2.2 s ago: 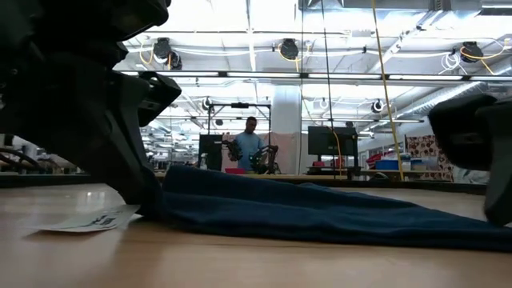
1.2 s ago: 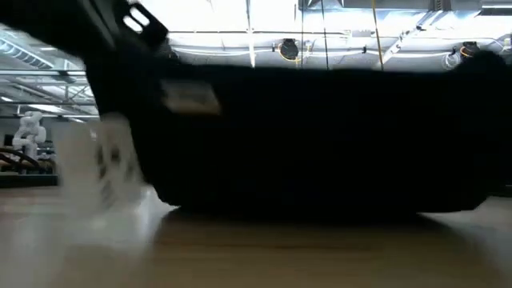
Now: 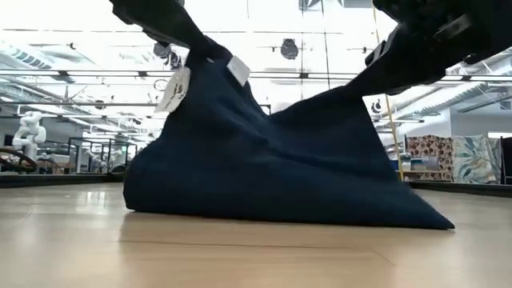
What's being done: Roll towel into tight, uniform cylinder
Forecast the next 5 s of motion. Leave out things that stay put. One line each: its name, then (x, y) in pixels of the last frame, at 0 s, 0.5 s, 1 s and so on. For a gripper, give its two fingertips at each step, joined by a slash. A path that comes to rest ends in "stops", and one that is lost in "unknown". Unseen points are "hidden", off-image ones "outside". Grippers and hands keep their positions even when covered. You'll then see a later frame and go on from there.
dark blue towel: (274, 158) (286, 120) (292, 158) (296, 152) (293, 115) (304, 121) (317, 126) (324, 94) (316, 118) (300, 155) (286, 181)
robot's left gripper: (204, 47)/(204, 46) outside (249, 59)/(249, 59) (238, 65)/(239, 65) outside outside (209, 38)/(209, 37) outside outside (184, 38)/(184, 37) (182, 99)/(182, 99)
robot's right gripper: (345, 93)/(344, 93) (456, 54)/(455, 55) (334, 69)/(334, 69) (346, 56)/(346, 56) (383, 3)/(383, 3) outside (399, 46)/(399, 46) outside outside (385, 64)/(385, 64) (357, 127)/(357, 127)

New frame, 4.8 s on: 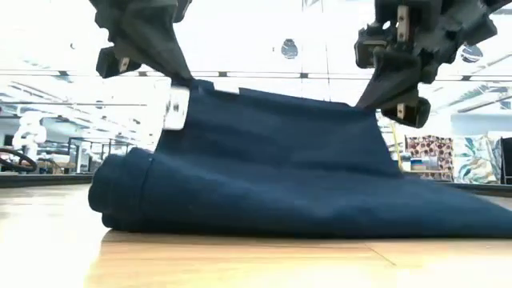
dark blue towel: (286, 176) (288, 189) (282, 185) (273, 187) (243, 192) (235, 194) stops
robot's left gripper: (181, 76)/(182, 75) (187, 111)/(187, 111) (192, 121)/(193, 121) (195, 123)/(196, 123) (196, 126)/(198, 126) (186, 138)/(189, 138) (160, 128)/(174, 127) (148, 130)/(156, 125) (150, 177)/(163, 170) (158, 187)/(170, 181) (181, 177)/(182, 176)
robot's right gripper: (360, 108)/(360, 108) (354, 145)/(354, 145) (342, 146)/(342, 146) (340, 146)/(340, 146) (335, 123)/(342, 135) (338, 120)/(345, 133) (344, 122)/(351, 136) (343, 111)/(349, 128) (330, 108)/(338, 127) (326, 114)/(334, 134) (327, 113)/(334, 133)

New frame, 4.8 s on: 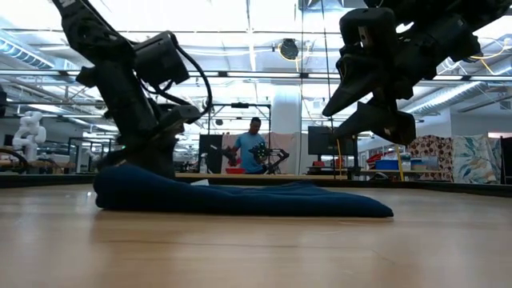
dark blue towel: (232, 197) (232, 196) (228, 194) (225, 193) (224, 193) (224, 193) (236, 194) (275, 196) (296, 197) (306, 198) (311, 198)
robot's left gripper: (171, 190)/(172, 190) (184, 174)/(185, 173) (188, 171)/(189, 171) (188, 169)/(194, 167) (189, 133)/(199, 126) (173, 116)/(184, 99) (156, 203)/(167, 199) (151, 186)/(157, 187) (212, 137)/(217, 127) (224, 202)/(231, 200) (223, 187)/(227, 186)
robot's right gripper: (326, 113)/(334, 133) (332, 119)/(338, 138) (294, 157)/(294, 158) (301, 186)/(301, 186) (313, 145)/(313, 145) (293, 142)/(293, 142) (323, 207)/(323, 208) (378, 196)/(378, 196) (371, 146)/(371, 146) (408, 203)/(408, 203) (420, 193)/(420, 193)

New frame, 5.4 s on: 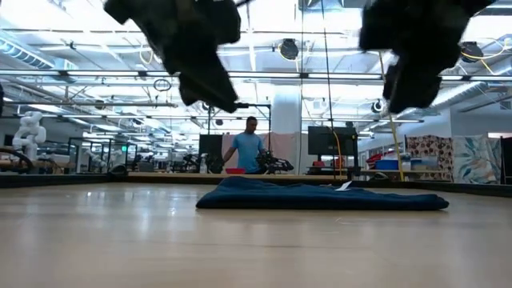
dark blue towel: (315, 197) (315, 197) (315, 197) (315, 197) (309, 198) (318, 190) (330, 177) (351, 166) (366, 178) (369, 193) (369, 196)
robot's left gripper: (234, 110)/(234, 100) (211, 97)/(195, 75) (232, 136)/(205, 136) (237, 175)/(219, 181) (234, 206)/(220, 213) (231, 177)/(230, 177) (220, 125)/(220, 125) (223, 138)/(223, 138) (243, 150)/(243, 150) (250, 101)/(245, 66) (218, 152)/(175, 152)
robot's right gripper: (392, 110)/(392, 113) (452, 134)/(431, 142) (439, 155)/(409, 161) (438, 196)/(410, 194) (422, 209)/(412, 208) (433, 195)/(433, 195) (487, 159)/(486, 159) (486, 140)/(486, 140) outside outside (496, 155)/(495, 155)

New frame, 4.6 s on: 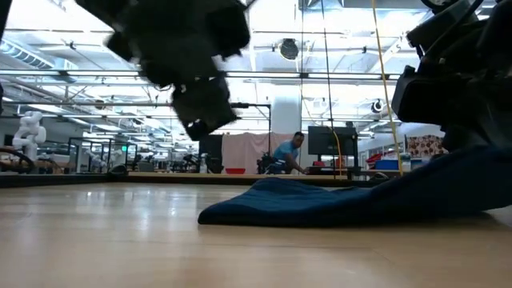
dark blue towel: (370, 196) (369, 196) (368, 196) (371, 197) (356, 159) (357, 144) (366, 155) (380, 195) (382, 197) stops
robot's left gripper: (233, 111)/(218, 68) (212, 172)/(169, 180) (230, 195)/(185, 219) (222, 220)/(206, 229) (237, 121)/(236, 121) (208, 112)/(208, 112) (218, 112)/(218, 112) (235, 187)/(235, 186) (230, 207)/(231, 207) (227, 211)/(228, 210) (227, 212)/(227, 212)
robot's right gripper: outside/(510, 154) (490, 156)/(490, 156) (488, 155)/(488, 155) (476, 153)/(476, 153) (432, 85)/(432, 85) (475, 97)/(475, 97) outside outside outside outside outside/(499, 154)

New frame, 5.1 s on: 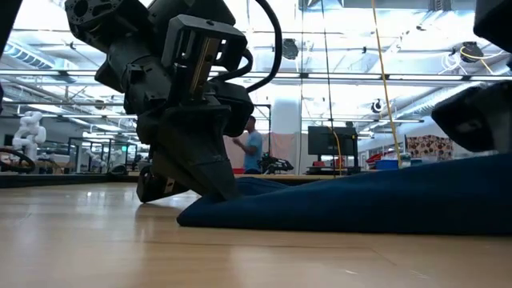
dark blue towel: (384, 200) (384, 199) (382, 180) (380, 185) (373, 193) (351, 183) (344, 189) (340, 191) (340, 190) (345, 189) (341, 177)
robot's left gripper: (226, 213)/(226, 213) (228, 211)/(228, 211) (217, 138)/(217, 138) (205, 190)/(205, 190) (219, 188)/(220, 185) (221, 80)/(213, 62) (190, 135)/(164, 123) (171, 109)/(88, 83) (179, 164)/(131, 197) (192, 185)/(191, 186) (205, 107)/(204, 106)
robot's right gripper: outside outside outside outside outside outside outside (507, 177)/(507, 177) (474, 150)/(474, 150) (467, 150)/(467, 150) (430, 122)/(422, 142)

